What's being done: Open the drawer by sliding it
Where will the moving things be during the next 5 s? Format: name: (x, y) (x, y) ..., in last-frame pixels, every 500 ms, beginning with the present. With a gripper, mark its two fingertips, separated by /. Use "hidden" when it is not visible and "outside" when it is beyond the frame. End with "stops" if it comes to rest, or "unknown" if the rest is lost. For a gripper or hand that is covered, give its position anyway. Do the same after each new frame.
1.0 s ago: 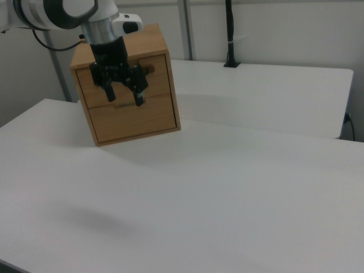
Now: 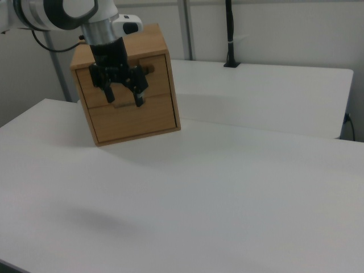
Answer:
wooden drawer with black handle: (123, 80) (123, 80) (123, 80) (123, 80) (123, 80) (123, 80) (123, 80) (124, 80) (124, 82) (127, 85) (129, 89)
gripper: (140, 106)/(114, 103) (145, 99)/(122, 94) (133, 87)/(126, 66) (131, 85)/(129, 71) (127, 86)/(125, 73) (128, 85)/(127, 75) (127, 82)/(127, 77) (127, 81)/(127, 77) (129, 82)/(128, 79) (132, 86)/(131, 83) (137, 92)/(136, 89)

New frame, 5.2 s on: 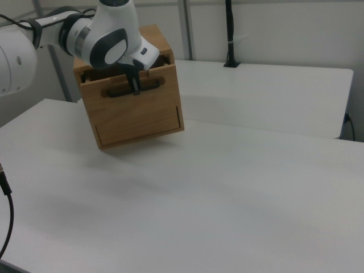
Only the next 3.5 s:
wooden drawer with black handle: (130, 90) (132, 96) (134, 101) (135, 104) (135, 107) stops
gripper: (138, 95)/(137, 91) (141, 101)/(140, 98) (145, 109)/(144, 106) (150, 117)/(148, 114) (160, 123)/(149, 106) (154, 108)/(141, 91) (153, 109)/(132, 102) (148, 108)/(124, 107)

